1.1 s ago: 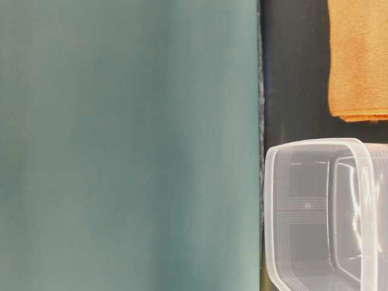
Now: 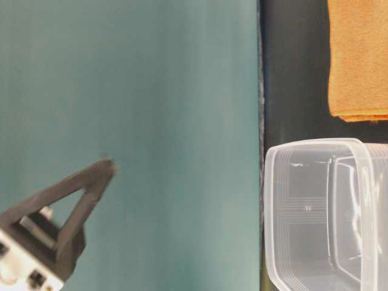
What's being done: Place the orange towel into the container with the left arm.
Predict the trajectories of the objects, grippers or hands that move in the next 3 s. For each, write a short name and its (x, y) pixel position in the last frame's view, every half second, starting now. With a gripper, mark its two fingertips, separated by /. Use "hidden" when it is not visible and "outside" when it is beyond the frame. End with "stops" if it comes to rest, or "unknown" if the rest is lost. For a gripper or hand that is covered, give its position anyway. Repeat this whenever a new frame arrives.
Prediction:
orange towel: (359, 60) (359, 60) (359, 60) (359, 60) (358, 60) (204, 80) (226, 190)
robot gripper: (113, 166)/(109, 161) (227, 112)/(224, 104) (340, 58)/(340, 46) outside (387, 40)/(387, 29) (189, 79)/(187, 72) (206, 204)/(204, 198)

